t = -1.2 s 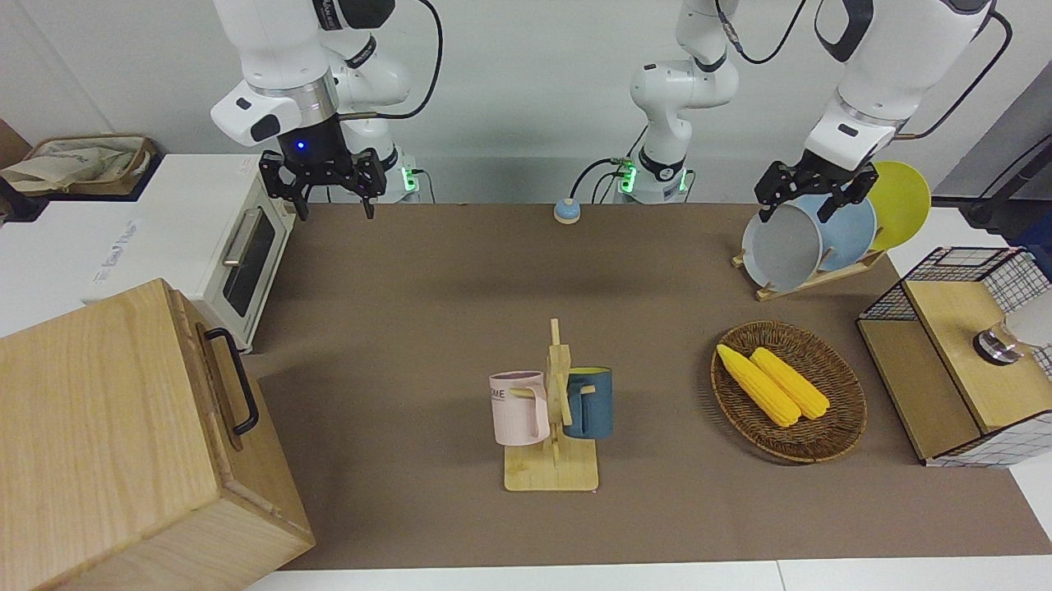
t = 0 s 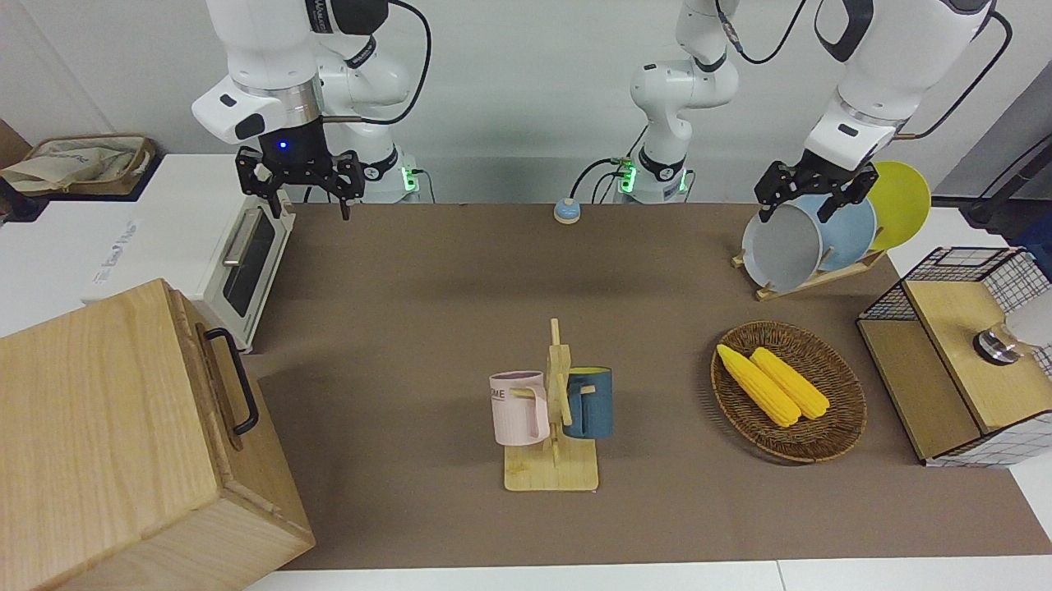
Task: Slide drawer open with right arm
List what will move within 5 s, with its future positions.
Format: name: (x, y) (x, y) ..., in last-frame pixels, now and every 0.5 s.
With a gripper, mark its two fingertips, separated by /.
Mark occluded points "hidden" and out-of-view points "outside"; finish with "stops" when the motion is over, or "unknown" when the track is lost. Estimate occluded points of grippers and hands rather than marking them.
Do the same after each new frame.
wooden drawer with black handle: (125, 445) (125, 445) (125, 445) (125, 445) (125, 445) (125, 445) (125, 445) (148, 434) (205, 408) (252, 386) (286, 371)
small green packet: hidden hidden hidden hidden hidden hidden hidden (209, 378) (257, 356) (307, 334) (342, 318)
left gripper: (276, 217)/(345, 218) (263, 232)/(331, 254) (245, 262)/(306, 297) (221, 315)/(267, 348) (210, 351)/(243, 382) (216, 363)/(243, 387) (222, 373)/(230, 381) (245, 362)/(253, 371) (303, 337)/(311, 347) (351, 315)/(360, 325) (386, 299)/(394, 309)

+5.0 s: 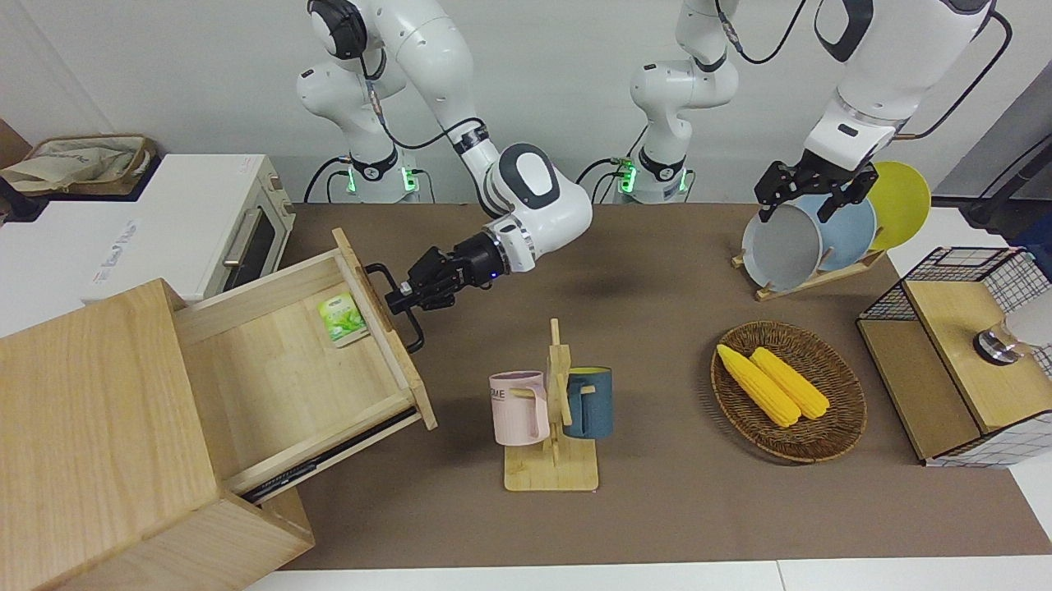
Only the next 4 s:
left gripper: (386, 299)/(394, 309) (399, 293)/(407, 303) (408, 280)/(423, 300) (418, 265)/(440, 298) (421, 227)/(461, 262) (356, 195)/(418, 216) (306, 200)/(374, 209) (273, 219)/(341, 219) (250, 233)/(317, 227)

